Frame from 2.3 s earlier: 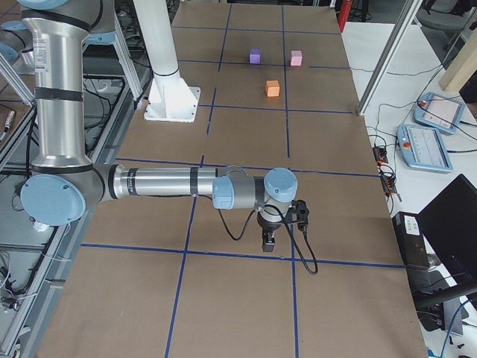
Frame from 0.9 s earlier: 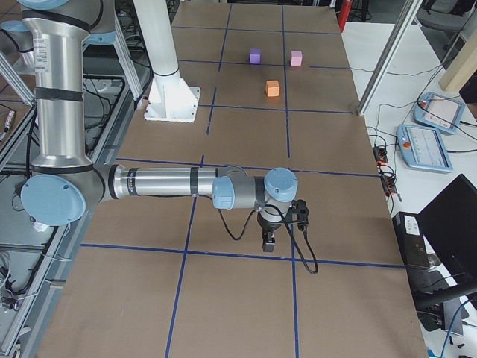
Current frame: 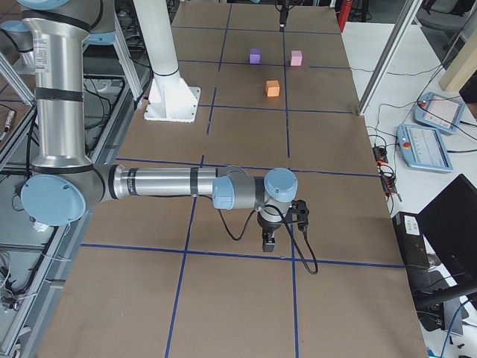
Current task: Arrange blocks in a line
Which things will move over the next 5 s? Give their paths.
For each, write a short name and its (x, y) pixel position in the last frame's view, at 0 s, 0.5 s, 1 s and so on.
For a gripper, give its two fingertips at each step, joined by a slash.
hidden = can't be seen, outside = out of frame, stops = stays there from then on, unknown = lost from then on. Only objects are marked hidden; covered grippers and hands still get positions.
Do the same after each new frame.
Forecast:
orange block: (273, 89) (273, 89) (273, 89) (273, 89) (273, 89) (273, 89) (273, 89) (273, 88) (273, 81) (272, 73) (273, 65)
robot's left gripper: (279, 31)/(277, 36) (271, 50)/(270, 56) (266, 69)/(267, 77) (272, 76)/(273, 86) (270, 78)/(271, 88) (269, 80)/(270, 90) (267, 84)/(269, 94) (266, 85)/(267, 95) (268, 85)/(269, 91) (264, 73)/(265, 78) (270, 63)/(270, 68)

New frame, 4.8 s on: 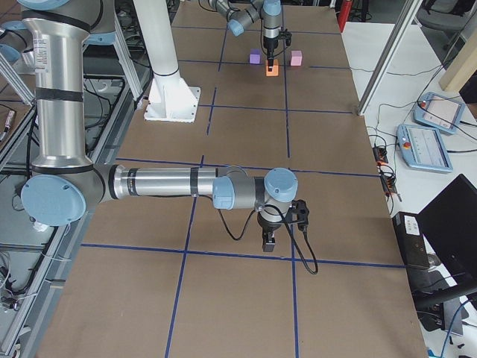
orange block: (272, 68) (275, 61) (277, 53) (279, 49) (278, 51) (278, 53) (278, 54) (277, 55) stops
robot's left gripper: (266, 68)/(266, 73) (276, 54)/(276, 59) (275, 48)/(275, 53) (271, 49)/(271, 53) (271, 51)/(271, 56) (271, 53)/(271, 58) (271, 53)/(270, 58) (271, 52)/(270, 59) (271, 50)/(270, 59) (274, 44)/(273, 52) (286, 17)/(282, 25)

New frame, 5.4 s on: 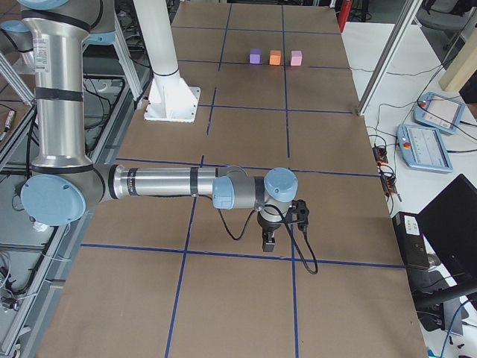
robot's left gripper: outside/(281, 7) outside/(264, 1) outside outside stops

